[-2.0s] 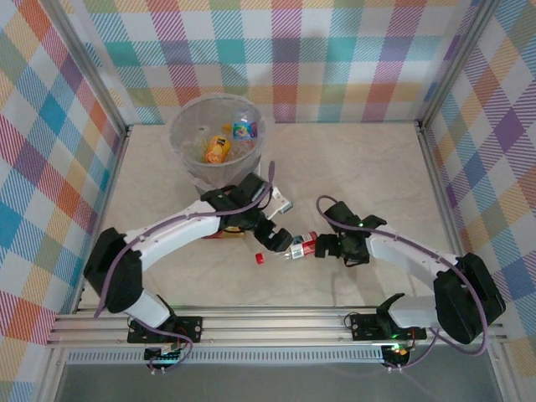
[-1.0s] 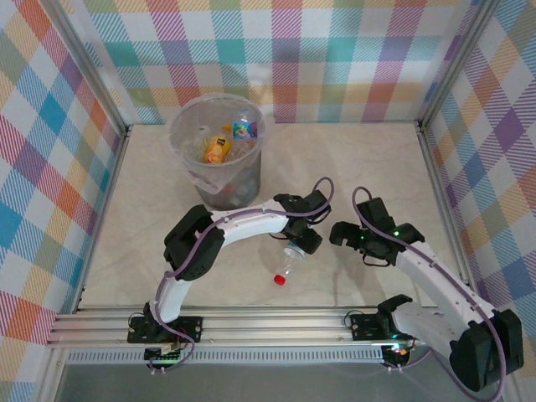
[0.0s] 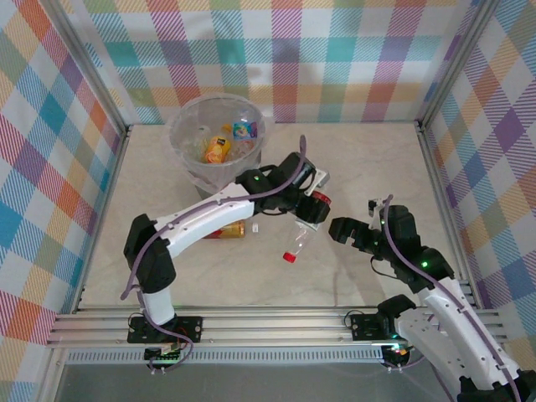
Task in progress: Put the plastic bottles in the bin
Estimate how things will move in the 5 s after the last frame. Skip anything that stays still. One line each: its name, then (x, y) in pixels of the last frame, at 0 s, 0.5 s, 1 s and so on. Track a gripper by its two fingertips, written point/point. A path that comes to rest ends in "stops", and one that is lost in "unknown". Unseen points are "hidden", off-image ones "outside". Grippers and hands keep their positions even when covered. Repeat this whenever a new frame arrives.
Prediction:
clear water bottle with red cap: (309, 218) (296, 162) (255, 121) (232, 100) (227, 96) (215, 94) (213, 105) (213, 107) stops
robot's left gripper: (308, 203)/(323, 212) (293, 147)/(309, 153) (248, 106)/(264, 106) (222, 87)/(237, 84) (216, 86)/(231, 82) (202, 77)/(220, 76) (199, 98)/(215, 93) (185, 102)/(211, 91) (176, 105)/(207, 98) (177, 199)/(203, 189) (187, 245)/(208, 229)
robot's right gripper: (333, 224)/(357, 232) (322, 215)/(342, 218) (299, 206)/(319, 202) (267, 213)/(290, 200) (261, 212)/(285, 197) (266, 210)/(290, 195) (266, 210)/(291, 195) (266, 214)/(290, 199) (262, 249)/(280, 227) (248, 253)/(261, 228) (238, 247)/(249, 222)

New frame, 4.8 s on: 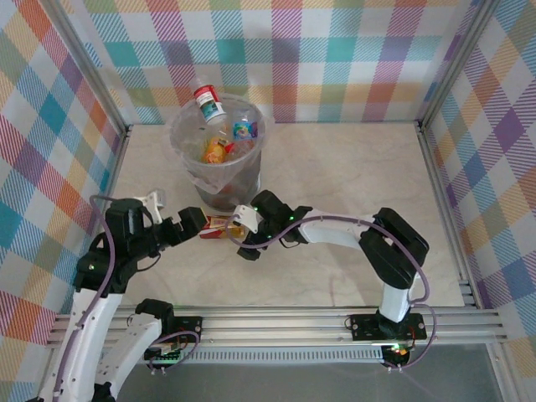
bottle with red and gold label: (225, 227) (224, 228) (222, 229) (223, 231) (226, 232) (227, 232) (226, 236) (223, 226) (218, 184) (212, 142) (209, 135)
robot's left gripper: (181, 227)/(204, 215) (193, 255)/(210, 236) (195, 257)/(211, 237) (200, 254)/(213, 234) (203, 255)/(216, 234) (207, 245)/(217, 224) (211, 234)/(216, 221) (202, 223)/(210, 211) (189, 174)/(203, 164) (188, 121)/(204, 110) (191, 123)/(203, 109)
robot's right gripper: (240, 249)/(252, 224) (237, 246)/(247, 222) (239, 246)/(246, 229) (246, 248)/(250, 239) (251, 251)/(255, 245) (251, 254)/(255, 248) (251, 261)/(255, 256) (251, 266)/(260, 252) (266, 258)/(278, 235) (278, 257)/(293, 235) (279, 255)/(296, 233)

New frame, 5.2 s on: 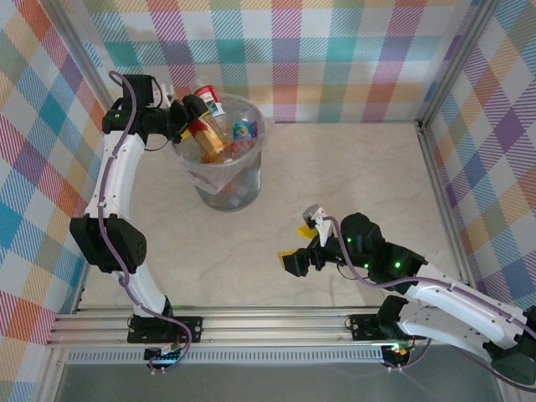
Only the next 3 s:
robot's left gripper: (192, 127)/(206, 111) (173, 120)/(194, 100) (150, 138)/(178, 126) (159, 204)/(188, 195) (152, 220)/(181, 209) (161, 209)/(190, 204) (171, 205)/(199, 203)
robot's right gripper: (279, 254)/(296, 233) (284, 251)/(303, 230) (290, 228)/(317, 211) (301, 211)/(332, 198) (339, 206)/(370, 202) (351, 203)/(379, 201) (356, 193)/(384, 193)

